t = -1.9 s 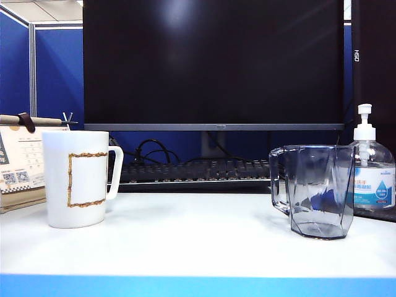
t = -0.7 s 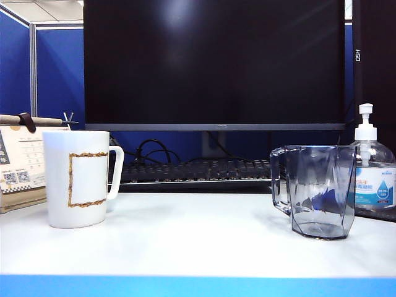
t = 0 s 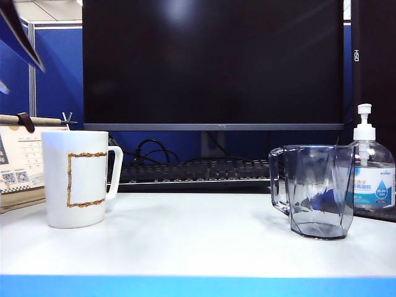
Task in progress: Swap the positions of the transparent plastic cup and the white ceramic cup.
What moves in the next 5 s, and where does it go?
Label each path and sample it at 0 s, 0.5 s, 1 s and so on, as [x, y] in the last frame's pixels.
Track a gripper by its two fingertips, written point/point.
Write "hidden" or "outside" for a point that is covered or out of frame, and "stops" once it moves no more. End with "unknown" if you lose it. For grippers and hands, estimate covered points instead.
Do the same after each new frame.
white ceramic cup: [79, 178] [79, 178] [79, 178] [79, 178] [79, 178] [79, 172] [78, 167] [77, 146] [71, 139] [64, 140] [63, 140]
left gripper: [45, 71]/[9, 93] [62, 104]/[23, 122] [73, 126]/[33, 141] [77, 136]/[38, 150] [72, 144]/[44, 155] [61, 162]/[46, 169] [54, 175]/[47, 180] [52, 151]/[45, 156] [44, 141]/[36, 146] [37, 140]/[29, 145] [35, 141]/[27, 146]
right gripper: outside outside outside outside outside outside outside [351, 57]/[374, 111] [341, 81]/[370, 127] [344, 109]/[380, 149] [337, 138]/[377, 172]

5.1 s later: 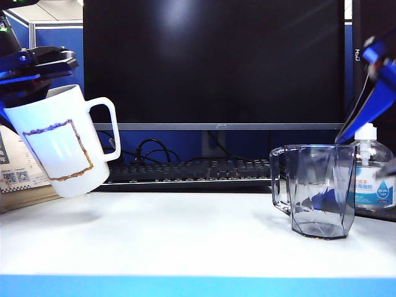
white ceramic cup: [63, 140] [62, 141] [60, 143] [60, 143] [71, 134] [103, 111] [157, 91] [207, 99] [247, 113] [283, 134] [274, 168]
transparent plastic cup: [316, 191] [315, 191] [304, 190] [301, 190] [305, 170] [297, 131] [303, 34] [322, 11] [332, 0] hidden [348, 0]
left gripper: [35, 141]/[27, 146] [34, 142]/[26, 147] [31, 143]/[23, 148] [31, 143]/[23, 148] [42, 136]/[34, 141] [74, 117]/[67, 122] [128, 93]/[122, 98] [178, 102]/[170, 107] [217, 116]/[210, 121] [250, 134]/[242, 139] [248, 153]/[240, 157]
right gripper: [335, 144]/[376, 176] [329, 133]/[368, 160] [313, 153]/[344, 173] [317, 161]/[338, 176] [330, 174]/[336, 180] [322, 140]/[329, 147] [324, 50]/[331, 56] outside outside outside outside

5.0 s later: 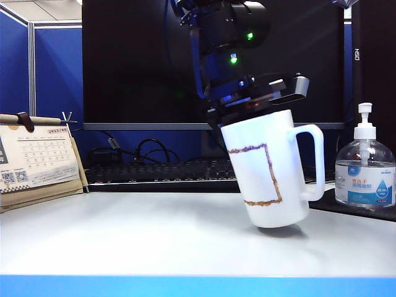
white ceramic cup: [271, 168] [306, 161] [305, 172] [311, 173] [314, 177] [314, 179] [311, 181] [307, 183] stops
transparent plastic cup: [348, 0] [348, 0] [348, 0] [348, 0] [348, 0] [348, 0] [348, 0] [348, 0] hidden [204, 0] [186, 0]
left gripper: [246, 153]/[238, 157] [276, 150]/[268, 155] [275, 160]/[267, 165] [284, 160]/[273, 165] [293, 159]/[276, 165] [303, 154]/[277, 161] [307, 139]/[279, 149] [280, 105]/[253, 118] [207, 61]/[178, 80] outside outside

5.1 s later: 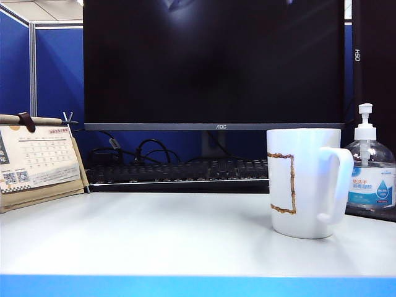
transparent plastic cup: [182, 0] [126, 38] [101, 104] [101, 147] [101, 154] [103, 174] [101, 184] [97, 189] stops
left gripper: outside outside outside [8, 77]/[4, 83] [14, 76]/[11, 83] [16, 76]/[12, 83] [17, 75]/[13, 83] [16, 75]/[13, 83] [15, 75]/[12, 83] [15, 38]/[11, 45] outside
right gripper: outside [125, 69]/[132, 75] [126, 114]/[133, 120] [128, 148]/[135, 153] [126, 153]/[134, 158] [132, 164]/[139, 169] [119, 165]/[134, 170] [106, 146]/[127, 152] [108, 88]/[126, 96] outside outside

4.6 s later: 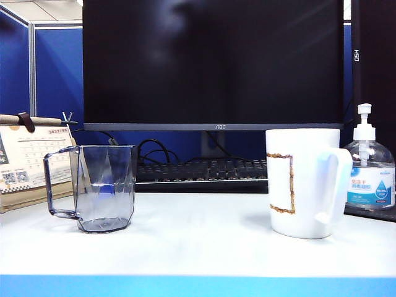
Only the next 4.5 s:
left gripper: [15, 26]/[11, 33] outside outside [27, 73]/[24, 80] outside outside outside outside outside outside
right gripper: outside outside outside [359, 82]/[368, 99] [363, 130]/[369, 143] [367, 191]/[371, 199] outside outside outside outside

